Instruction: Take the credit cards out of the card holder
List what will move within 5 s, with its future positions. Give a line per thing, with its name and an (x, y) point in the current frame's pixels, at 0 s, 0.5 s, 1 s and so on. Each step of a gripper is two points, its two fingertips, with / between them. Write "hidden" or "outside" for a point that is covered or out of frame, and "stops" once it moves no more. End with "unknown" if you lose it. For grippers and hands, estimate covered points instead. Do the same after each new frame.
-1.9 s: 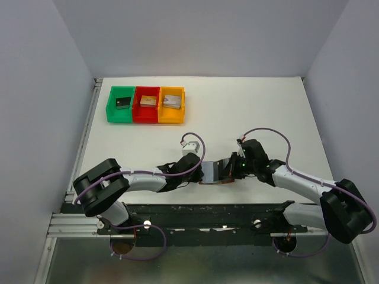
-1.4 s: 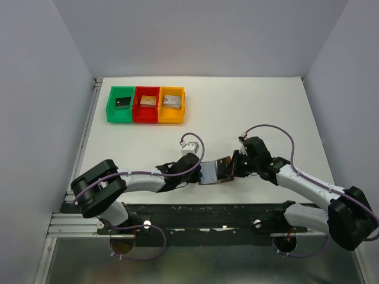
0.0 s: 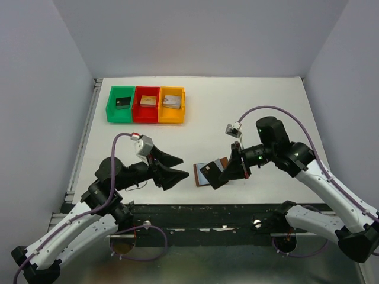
black credit card: (214, 175) (210, 180) (208, 184) (202, 179) (167, 144) (158, 140) (155, 140) (155, 141) stops
robot's left gripper: (184, 161)/(189, 173) (196, 172)/(198, 182) (199, 179)/(199, 183) (199, 178)/(199, 178) (164, 144)/(164, 144) (154, 138)/(154, 138) (151, 138)/(151, 138) (151, 139)/(151, 139) (149, 140)/(150, 139) (147, 142)/(148, 141) (142, 143)/(145, 142)
robot's right gripper: (219, 179)/(219, 179) (214, 187)/(214, 187) (212, 187)/(212, 187) (211, 185)/(215, 177) (226, 157)/(236, 150) (221, 167)/(230, 162) (219, 170)/(227, 164) stops

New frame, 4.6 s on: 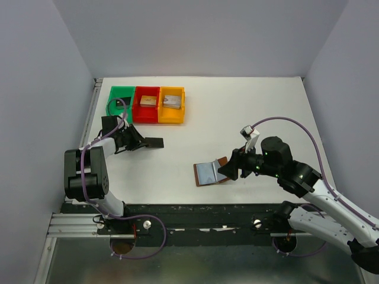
robot's left gripper: (146, 143)/(148, 142) (141, 143)/(143, 142) (131, 139)/(136, 137) (152, 153)/(168, 148) (174, 160)/(188, 155) (178, 164)/(192, 160) (177, 164)/(191, 160) (176, 167)/(190, 162) (180, 168)/(193, 165) (189, 175)/(199, 173) (193, 174)/(202, 173)
robot's right gripper: (218, 170)/(227, 164) (219, 170)/(227, 164) (221, 165)/(234, 162) (231, 168)/(245, 167) (223, 174)/(239, 170) (223, 173)/(233, 171) (220, 174)/(229, 172) (219, 179)/(226, 178) (219, 178)/(219, 178) (218, 181)/(218, 181) (218, 181)/(218, 181)

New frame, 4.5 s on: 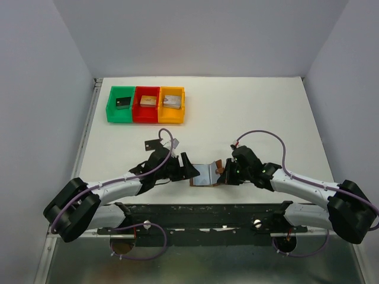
robot's left gripper: (189, 175)/(199, 173) (193, 174)/(202, 173) (194, 177)/(203, 176) (197, 177)/(207, 176) (201, 176)/(210, 176) (207, 172)/(216, 172) (217, 171)/(226, 172) (218, 172)/(226, 173) (219, 172)/(228, 174) (220, 172)/(229, 173) (217, 173)/(225, 174)
robot's right gripper: (218, 181)/(218, 181) (218, 181)/(218, 181) (217, 181)/(217, 181) (217, 181)/(217, 181) (217, 182)/(217, 182) (217, 182)/(217, 182) (217, 182)/(221, 182) (218, 183)/(228, 184) (217, 183)/(227, 184) (217, 181)/(226, 183) (216, 181)/(219, 181)

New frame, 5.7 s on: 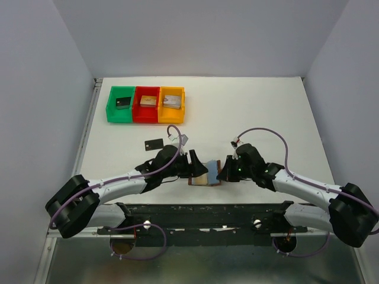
brown card holder: (205, 174) (207, 175) (209, 176) (210, 177) (209, 177) (209, 177) (210, 177) (211, 178) stops
robot's left gripper: (197, 170)/(208, 170) (197, 173)/(201, 173) (198, 175)/(198, 175) (197, 173)/(197, 173) (202, 167)/(202, 167) (200, 174)/(200, 174) stops
robot's right gripper: (218, 177)/(218, 177) (221, 179)/(221, 179) (222, 180)/(226, 180) (221, 166)/(223, 166) (210, 176)/(210, 176) (211, 180)/(211, 180) (213, 182)/(213, 182) (215, 175)/(215, 175) (207, 177)/(210, 177) (208, 180)/(211, 180) (209, 179)/(213, 179)

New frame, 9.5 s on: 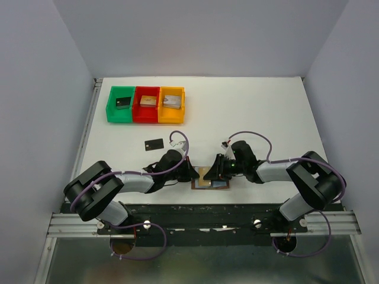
gold credit card: (205, 176) (206, 176) (207, 176) (209, 175) (210, 174) (212, 174) (216, 172) (221, 167) (219, 169) (214, 178) (209, 188)
robot's left gripper: (199, 175)/(199, 175) (199, 176)/(199, 176) (199, 176)/(199, 176) (199, 176)/(199, 176) (199, 176)/(199, 176) (198, 176)/(198, 176) (197, 177)/(197, 177) (196, 176)/(196, 176) (191, 151)/(199, 152) (192, 159)/(196, 170) (198, 173)/(198, 181)
robot's right gripper: (204, 178)/(206, 179) (205, 178)/(207, 179) (207, 178)/(209, 179) (208, 177)/(210, 177) (210, 176)/(211, 176) (213, 175)/(213, 175) (219, 175)/(219, 175) (223, 170)/(223, 170) (223, 166)/(223, 166) (217, 181)/(217, 181) (212, 188)/(212, 188)

